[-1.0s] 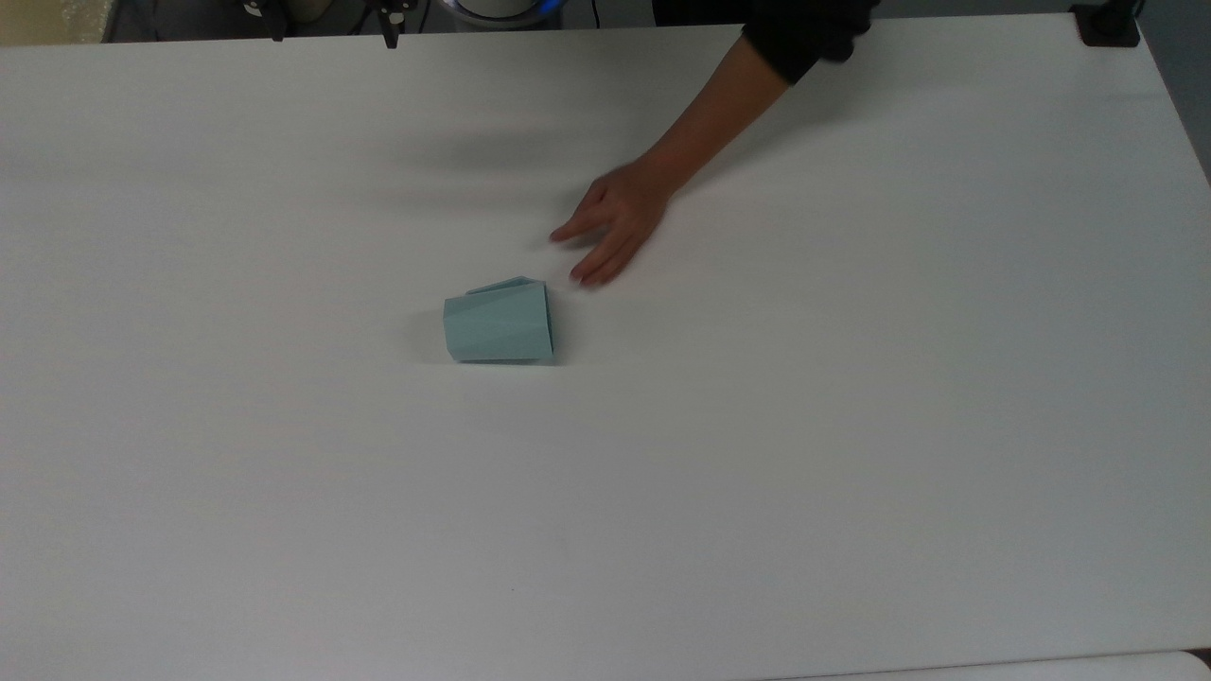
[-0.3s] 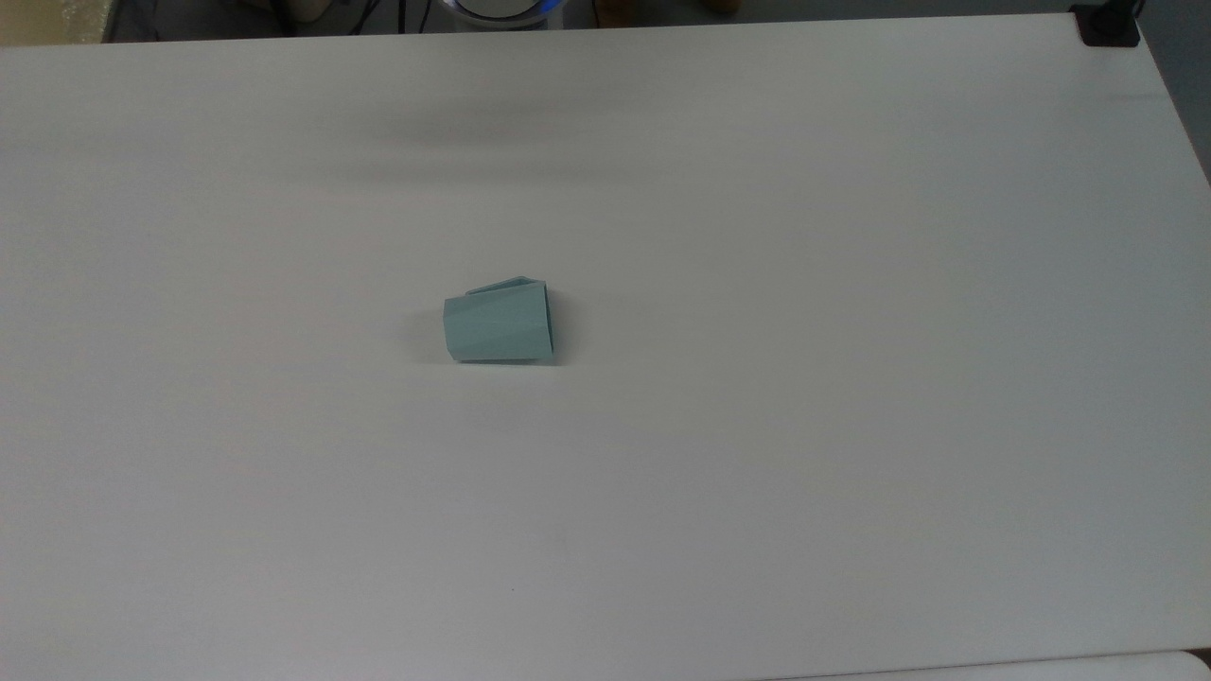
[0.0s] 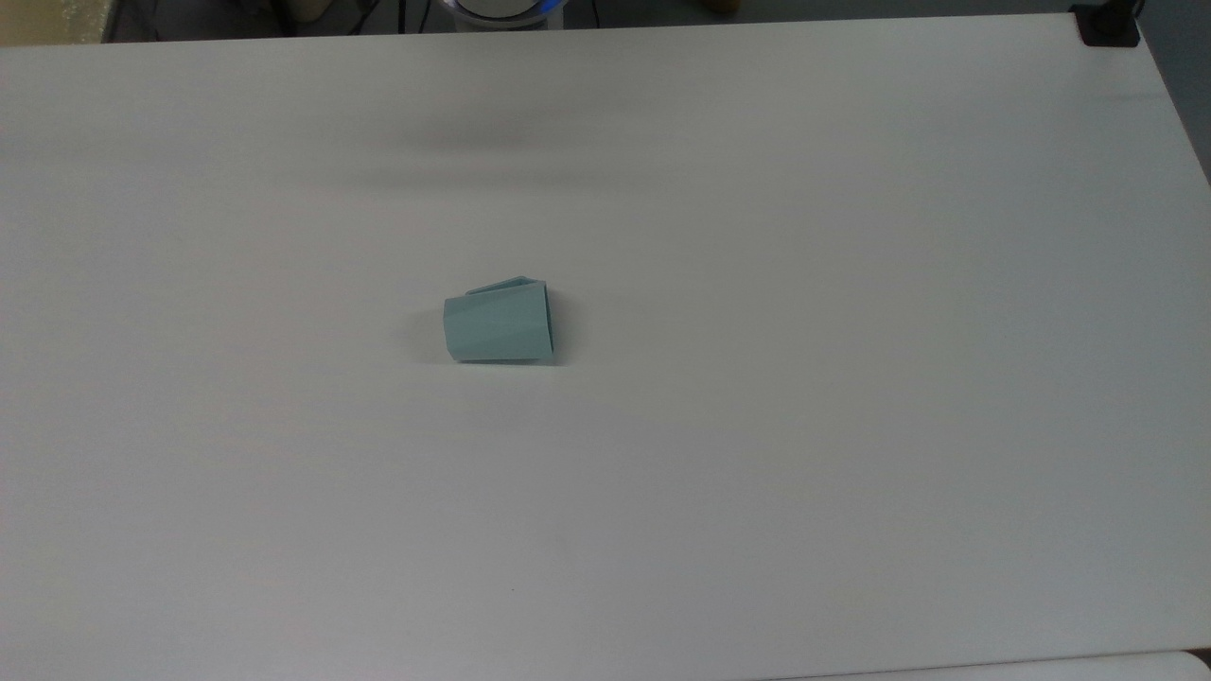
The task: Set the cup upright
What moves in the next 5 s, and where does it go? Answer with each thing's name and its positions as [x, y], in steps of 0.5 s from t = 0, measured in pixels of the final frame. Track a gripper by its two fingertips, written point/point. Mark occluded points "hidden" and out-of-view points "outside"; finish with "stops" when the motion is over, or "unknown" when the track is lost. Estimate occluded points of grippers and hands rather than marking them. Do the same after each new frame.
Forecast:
teal hexagonal cup: [500, 322] [500, 322] [500, 322] [500, 322] [500, 322] [500, 322] [500, 322] [500, 322] [500, 327] [485, 299] [481, 229]
black robot gripper: outside [344, 62]/[460, 79] [481, 134]/[577, 178] [582, 176]/[644, 226] [602, 233]/[643, 271] [542, 272]/[577, 313] [508, 293]/[534, 327] [494, 315]/[502, 325] [492, 314]/[498, 322] [464, 282]/[471, 288] [431, 223]/[439, 225]

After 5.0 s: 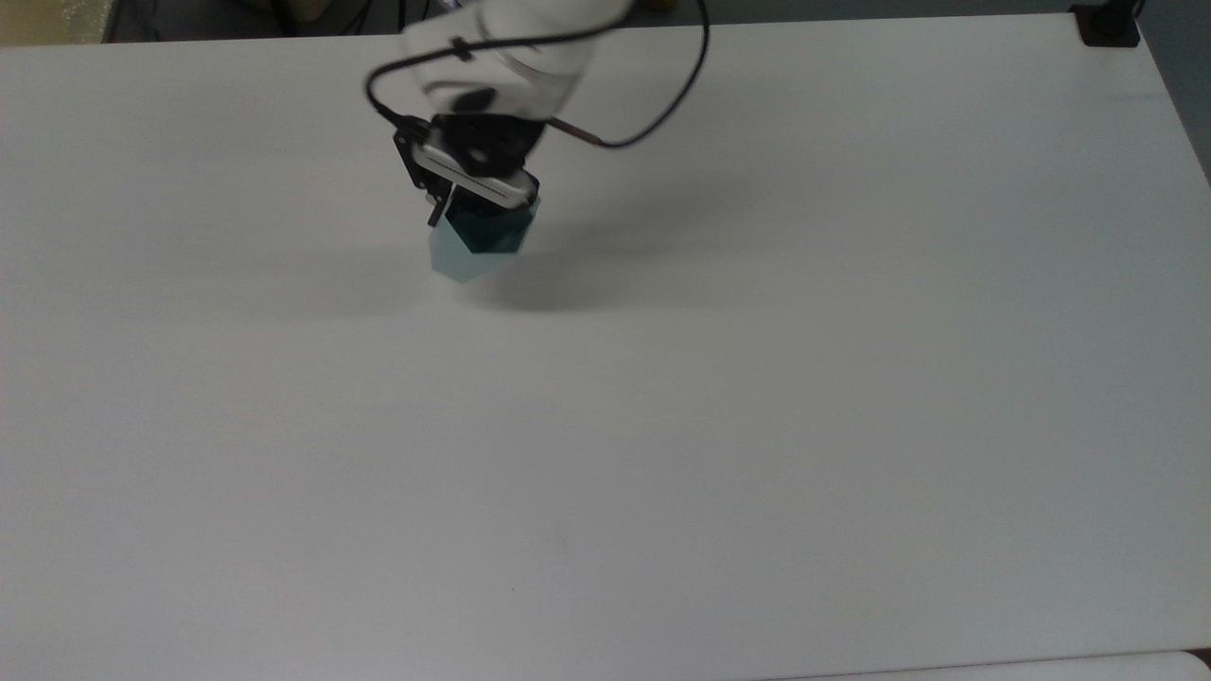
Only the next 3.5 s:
teal hexagonal cup: [481, 229] [461, 183] [447, 205] [465, 226] stops
black robot gripper: [431, 223]/[439, 225] [412, 185]/[419, 183] [402, 207]/[409, 205] [423, 228]/[431, 226] [424, 238]/[446, 232] [409, 233]/[488, 231] [365, 156]/[459, 174] [299, 73]/[410, 80]

